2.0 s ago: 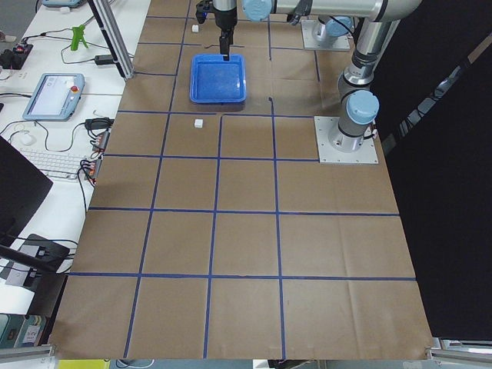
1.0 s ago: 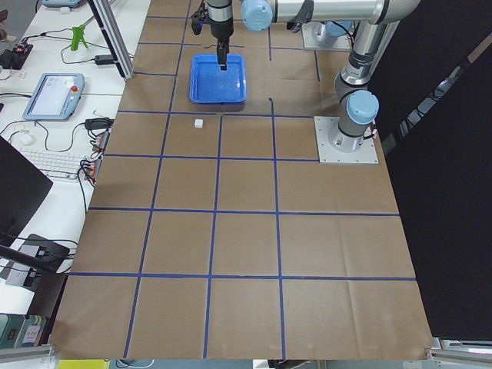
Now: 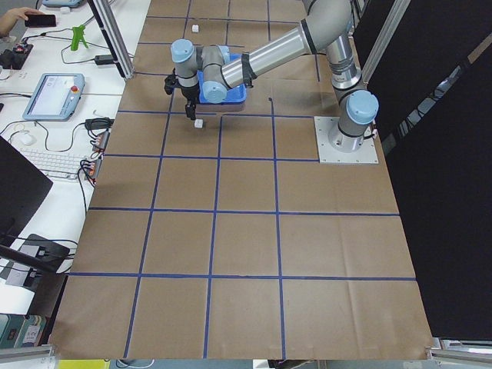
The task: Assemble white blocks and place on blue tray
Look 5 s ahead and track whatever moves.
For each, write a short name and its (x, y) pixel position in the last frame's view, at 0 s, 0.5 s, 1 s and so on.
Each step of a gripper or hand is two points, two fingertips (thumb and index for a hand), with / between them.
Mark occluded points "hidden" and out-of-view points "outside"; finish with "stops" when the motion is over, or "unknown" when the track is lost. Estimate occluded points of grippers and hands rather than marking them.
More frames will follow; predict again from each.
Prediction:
small white block: (198, 123) (198, 123) (197, 121) (199, 104) (204, 87) (211, 84) (219, 82) stops
right gripper: (192, 120)/(193, 111) (196, 126)/(198, 119) (195, 125)/(198, 119) (196, 107)/(200, 102) (201, 88)/(206, 85) (208, 85)/(214, 83) (215, 82)/(223, 81) (214, 73)/(227, 72) (208, 61)/(228, 60) (210, 48)/(233, 44) (219, 41)/(238, 32)
human hand: (28, 19)/(42, 13) (27, 24)/(43, 14) (16, 41)/(27, 35) (13, 46)/(19, 44) stops

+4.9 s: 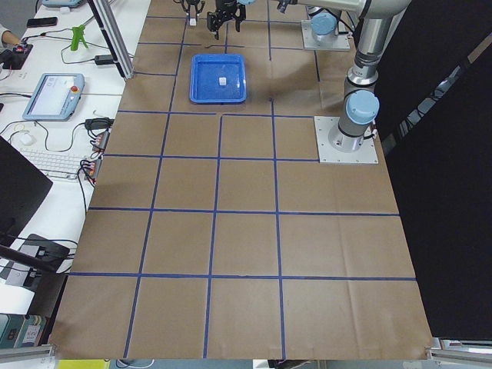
small white block: (193, 22) (193, 17) (197, 33) (203, 49) (212, 64) (218, 72) (220, 74) (221, 75) stops
right gripper: (217, 38)/(238, 30) (224, 51)/(237, 37) (229, 54)/(234, 43) stops
left gripper: (189, 20)/(197, 20) (189, 15)/(197, 15) (193, 32)/(201, 32) (199, 47)/(207, 47) (209, 62)/(217, 62) (214, 70)/(223, 70) (216, 72)/(225, 72) (218, 73)/(226, 73) stops

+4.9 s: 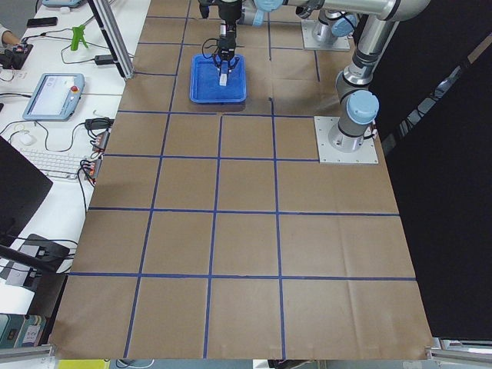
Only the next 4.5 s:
left gripper: (219, 75)/(228, 75) (219, 75)/(228, 75) (219, 75)/(229, 75) (219, 75)/(229, 75) (217, 72)/(229, 72) (213, 63)/(228, 63) (209, 54)/(227, 54) (206, 47)/(226, 47) outside outside

